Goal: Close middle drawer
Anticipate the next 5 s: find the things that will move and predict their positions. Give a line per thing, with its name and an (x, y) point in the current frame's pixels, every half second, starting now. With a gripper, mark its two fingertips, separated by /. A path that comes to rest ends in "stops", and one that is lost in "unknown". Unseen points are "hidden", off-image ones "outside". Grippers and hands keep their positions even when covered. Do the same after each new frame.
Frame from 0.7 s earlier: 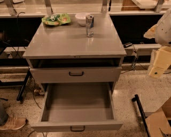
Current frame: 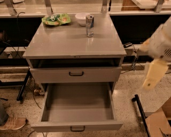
gray drawer with black handle: (78, 106) (78, 106) (78, 106) (78, 106) (78, 106) (78, 106) (78, 106) (78, 106) (78, 105) (78, 103) (78, 99)
robot gripper: (144, 90)/(140, 49) (133, 103)/(134, 67) (121, 117)/(128, 85) (110, 128)/(118, 106) (103, 131)/(106, 125) (103, 128)/(106, 124) (103, 131)/(106, 127) (103, 135)/(105, 133) (101, 133)/(103, 131) (99, 129)/(102, 127) (97, 125)/(100, 123)

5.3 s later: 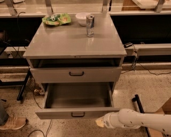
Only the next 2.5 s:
gray drawer with black handle: (78, 96) (78, 95) (78, 92) (78, 89) (78, 85) (78, 83)
robot gripper: (96, 121)/(99, 120) (95, 119)/(98, 117) (94, 115)/(96, 113) (92, 108)/(95, 106) (91, 105)/(94, 103) (90, 102)/(93, 100)

